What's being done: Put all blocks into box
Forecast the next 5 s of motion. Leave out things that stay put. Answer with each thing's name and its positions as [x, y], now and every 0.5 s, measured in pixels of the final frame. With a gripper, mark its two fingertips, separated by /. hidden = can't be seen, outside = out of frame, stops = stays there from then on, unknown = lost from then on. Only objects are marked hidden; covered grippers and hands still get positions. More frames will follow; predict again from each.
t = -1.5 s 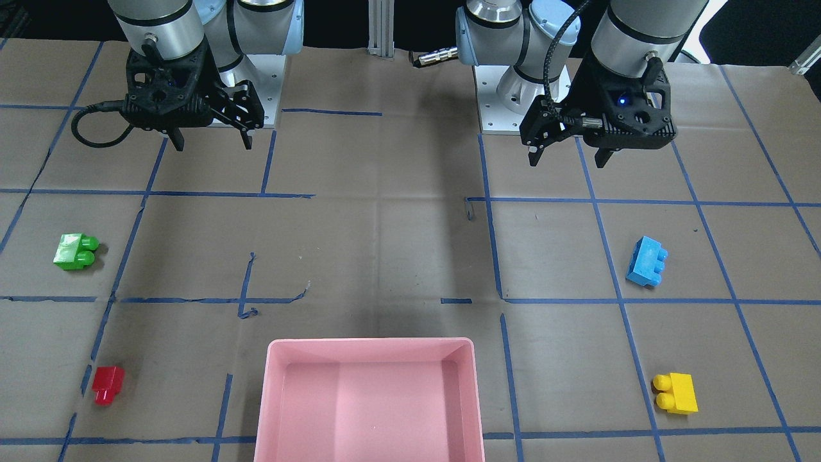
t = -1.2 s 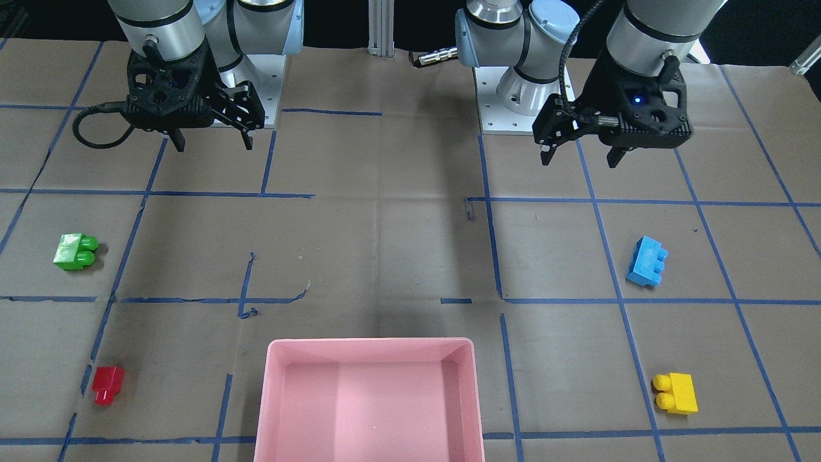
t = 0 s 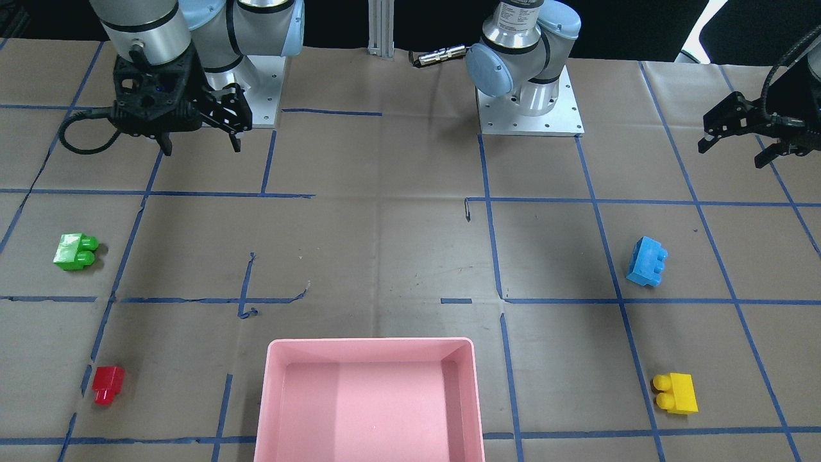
blue block: [648, 262] [648, 262] [648, 262] [648, 262] [648, 262] [647, 263] [647, 266] [648, 267] [666, 270] [641, 299] [602, 334]
robot's left gripper: [751, 165]/[698, 152] [756, 178]/[705, 154] [742, 206]/[692, 177] [706, 239]/[660, 212] [683, 265]/[641, 241] [671, 281]/[631, 258] [662, 280]/[623, 257] [655, 277]/[629, 262] [671, 280]/[644, 266] [720, 283]/[687, 269] [705, 317]/[665, 306]
robot's right gripper: [234, 151]/[171, 154] [132, 166]/[66, 170] [88, 197]/[27, 195] [92, 230]/[37, 229] [93, 241]/[42, 241] [91, 246]/[43, 245] [103, 248]/[57, 248] [103, 250]/[59, 250] [97, 250]/[64, 250] [74, 244]/[40, 245] [36, 230]/outside

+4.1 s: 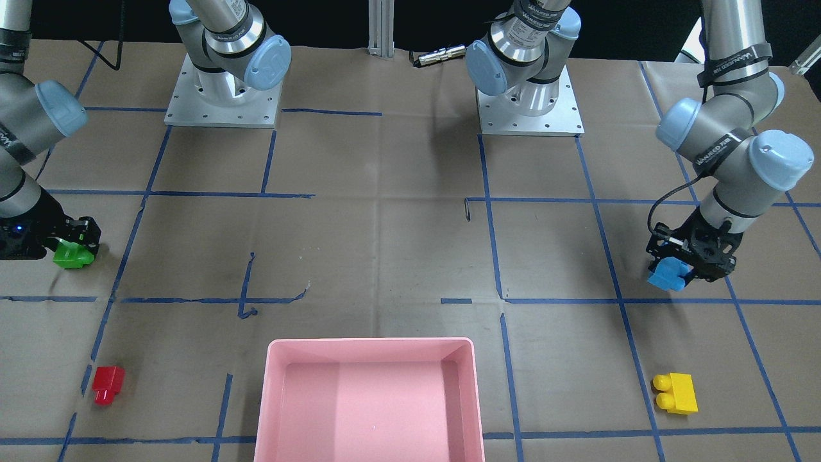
green block: [73, 253] [76, 253] [80, 253] [108, 266] [208, 314] [307, 363] [324, 379] [328, 391] stops
blue block: [671, 271] [633, 306] [594, 342] [549, 377] [487, 408] [424, 440] [417, 438] [418, 431] stops
robot's left gripper: [681, 282]/[653, 267] [727, 285]/[691, 271] [686, 332]/[645, 322] [553, 395]/[510, 392] [468, 424]/[429, 424] [469, 424]/[415, 426] [533, 405]/[468, 408] [665, 386]/[601, 382] [774, 365]/[709, 356] [783, 376]/[720, 365] [736, 396]/[680, 386]
robot's right gripper: [95, 250]/[64, 250] [62, 241]/[27, 241] [43, 231]/[2, 231] [146, 268]/[104, 268] [253, 346]/[212, 349] [338, 361]/[301, 364] [361, 358]/[308, 362] [305, 367]/[247, 374] [161, 352]/[98, 354] [115, 374]/[56, 371] [137, 376]/[87, 375]

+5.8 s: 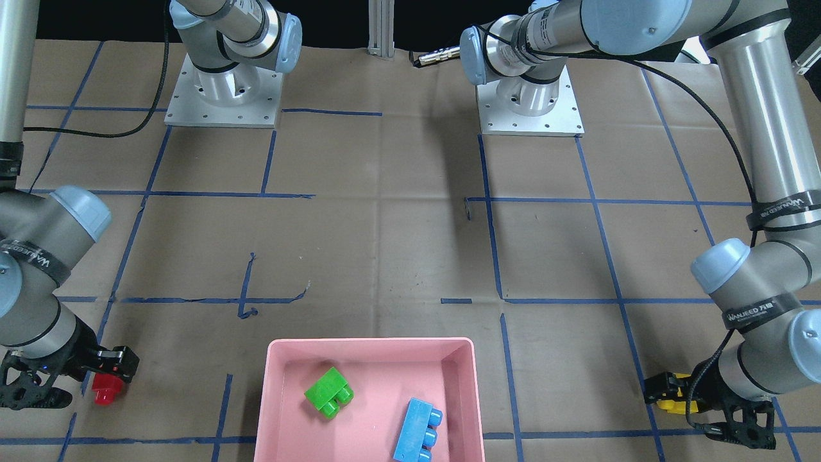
red block: [108, 384] [106, 386] [130, 389] [216, 394] [301, 399] [369, 401] [368, 392] [366, 382] stops
yellow block: [675, 393] [675, 395] [682, 391] [705, 374] [729, 357] [729, 347] [635, 368] [542, 389] [444, 411] [400, 422] [392, 415]
robot's left gripper: [694, 406]/[647, 398] [691, 400]/[649, 393] [686, 397]/[655, 392] [704, 391]/[671, 385] [755, 351]/[716, 344] [743, 347]/[702, 342] [652, 371]/[612, 371] [570, 382]/[529, 386] [468, 402]/[428, 408] [422, 413]/[384, 419] [434, 408]/[374, 416]
robot's right gripper: [130, 376]/[87, 375] [128, 381]/[99, 380] [112, 383]/[91, 384] [114, 362]/[91, 363] [281, 361]/[260, 360] [390, 394]/[370, 395] [403, 391]/[360, 393] [371, 379]/[316, 384] [250, 310]/[189, 318] [243, 208]/[177, 215] [283, 156]/[221, 158]

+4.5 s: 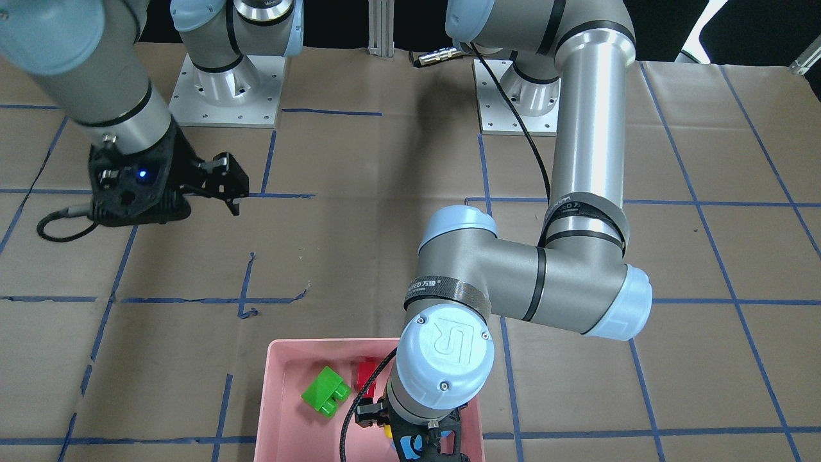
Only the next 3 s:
yellow block: [400, 422] [393, 416] [386, 409] [379, 402] stops
robot's left gripper: [424, 413]/[385, 419] [433, 409]/[374, 417] [499, 372]/[434, 374] [577, 268]/[514, 263] [582, 196]/[520, 190] [583, 186]/[521, 181] [582, 188]/[521, 183]
robot's right gripper: [237, 217]/[172, 224] [283, 159]/[221, 162] [255, 144]/[195, 144] [245, 139]/[184, 138] stops

